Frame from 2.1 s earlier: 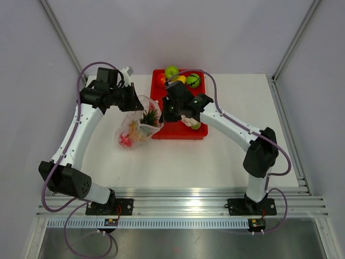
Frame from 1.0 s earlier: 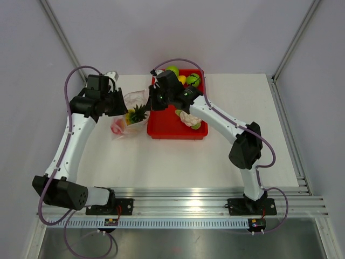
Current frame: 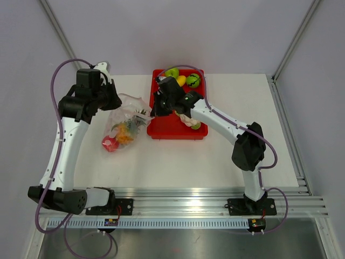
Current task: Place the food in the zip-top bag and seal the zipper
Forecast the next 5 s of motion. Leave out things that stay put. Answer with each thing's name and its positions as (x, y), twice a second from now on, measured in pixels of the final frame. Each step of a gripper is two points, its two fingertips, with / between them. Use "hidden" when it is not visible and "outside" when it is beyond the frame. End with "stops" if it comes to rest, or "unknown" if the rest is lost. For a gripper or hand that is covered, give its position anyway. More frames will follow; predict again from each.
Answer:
clear zip-top bag: (126, 122) (131, 118) (135, 110) (133, 112) stops
toy pineapple: (129, 128) (135, 122) (140, 114) (137, 118) (137, 118) (137, 118) stops
red apple: (111, 144) (117, 136) (122, 124) (118, 121) (118, 122) (118, 122) (116, 120) stops
yellow-green fruit: (116, 129) (125, 120) (133, 109) (132, 110) (132, 110) (131, 110) (128, 111) stops
robot's left gripper: (121, 102)/(121, 102) (120, 94)/(120, 94) (125, 99)/(125, 99) (126, 98)/(126, 98) (126, 97)/(126, 97) (127, 97)/(127, 97) (129, 97)/(129, 97) stops
robot's right gripper: (152, 114)/(152, 114) (149, 108)/(149, 108) (156, 100)/(158, 100) (163, 92)/(176, 92) (174, 81)/(190, 83) (175, 69)/(191, 71) (169, 69)/(183, 71) (168, 66)/(181, 70) (166, 75)/(177, 78) (165, 76)/(176, 79) (161, 77)/(172, 79)

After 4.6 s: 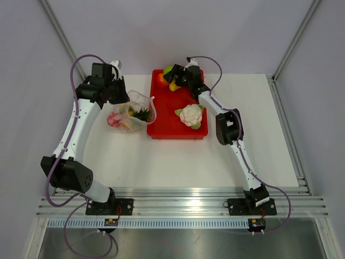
yellow mango: (176, 84) (178, 85) (180, 85) (180, 86) (179, 86) (179, 86) (179, 86) (179, 86) (180, 89) (182, 90) (180, 94)
green apple: (170, 73) (171, 74) (171, 75) (171, 75) (171, 74) (171, 74) (171, 74) (171, 74) (173, 75) (175, 78) (176, 80)
robot's right gripper: (164, 77)/(175, 79) (162, 77)/(173, 79) (167, 68)/(180, 69) (172, 87)/(186, 89) (173, 85)/(187, 88) (172, 84)/(185, 88) (172, 87)/(186, 90) (174, 88)/(184, 91) (175, 91)/(184, 94) (178, 96)/(187, 99) (178, 97)/(187, 100)

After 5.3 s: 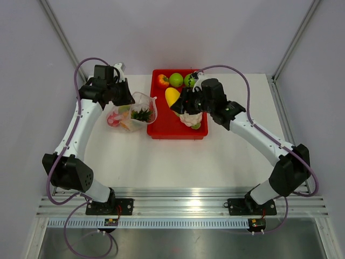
red apple: (114, 119) (114, 122) (115, 126) (115, 128) (115, 131) stops
yellow mango: (174, 100) (153, 111) (142, 109) (136, 113) (129, 119) stops
robot's right gripper: (172, 108)/(181, 107) (152, 119)/(160, 116) (142, 116)/(150, 114) (134, 118)/(144, 117) (139, 121)/(151, 118) (179, 95)/(188, 95) (187, 78)/(202, 82) (185, 81)/(199, 87) (186, 78)/(199, 86) stops

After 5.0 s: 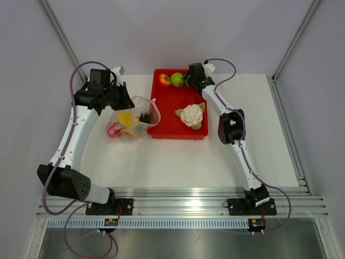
red-orange tomato: (164, 80) (166, 80) (167, 80) (167, 80) (168, 80) (168, 80) (168, 86) (167, 91) (167, 97) (165, 105) (165, 106)
small striped watermelon: (192, 80) (194, 82) (196, 82) (197, 82) hidden hidden hidden (201, 79) stops
robot's right gripper: (186, 78)/(197, 86) (191, 88)/(197, 92) (184, 79)/(195, 87) (179, 73)/(192, 80) (177, 76)/(191, 80) (177, 77)/(190, 81) (175, 76)/(188, 80) (172, 83)/(183, 88) (169, 89)/(179, 94) (164, 92)/(173, 97) (163, 100)/(173, 103)

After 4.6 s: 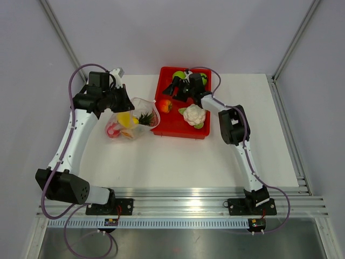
toy pineapple: (136, 126) (137, 129) (138, 131) (138, 133) stops
red-orange tomato: (165, 106) (165, 106) (164, 107) (164, 107) (164, 107) (165, 106) (169, 103) (176, 99) (165, 105) (148, 114) (142, 119)
robot's right gripper: (163, 93)/(172, 98) (163, 99)/(173, 101) (161, 99)/(174, 96) (158, 106)/(170, 101) (159, 107)/(171, 103) (160, 109)/(172, 105) (163, 109)/(173, 106) (174, 104)/(186, 102) (161, 111)/(173, 106) (144, 118)/(155, 112) (134, 123)/(148, 114)

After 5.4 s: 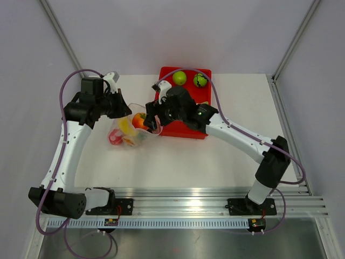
clear zip-top bag: (135, 126) (135, 126) (136, 128) (140, 132) (133, 126) (131, 125) (130, 126) (130, 134) (134, 144) (138, 151) (140, 152)
toy pineapple: (138, 134) (138, 135) (140, 136) (145, 136) (139, 134) (139, 135) (139, 136) (140, 140) (143, 147) (149, 153) (150, 155)
red apple: (116, 137) (116, 138) hidden hidden (128, 143) (128, 144) (129, 146) (133, 156) (139, 166) (147, 176) (147, 178)
yellow mango: (128, 127) (128, 127) (128, 129) (129, 134) (121, 133) (117, 136) (116, 139) (118, 147) (125, 155) (133, 163) (134, 165)
red-orange tomato: (141, 121) (142, 121) (140, 127) (138, 139) (128, 132) (126, 133) (124, 136) (125, 142) (125, 149) (130, 155) (130, 156)
robot's left gripper: (132, 112)/(132, 112) (131, 112)/(131, 112) (129, 103)/(129, 103) (121, 96)/(131, 95) (127, 107)/(131, 108) (136, 126)/(145, 130) (138, 128)/(138, 128) (131, 126)/(131, 126) (137, 127)/(137, 127) (140, 132)/(140, 132) (141, 135)/(141, 135)
robot's right gripper: (145, 123)/(158, 116) (154, 123)/(162, 121) (155, 120)/(155, 120) (156, 128)/(156, 128) (145, 119)/(145, 119) (139, 115)/(139, 115) (138, 115)/(139, 115) (154, 99)/(160, 98) (147, 117)/(149, 108) (145, 121)/(141, 114) (146, 122)/(140, 116)

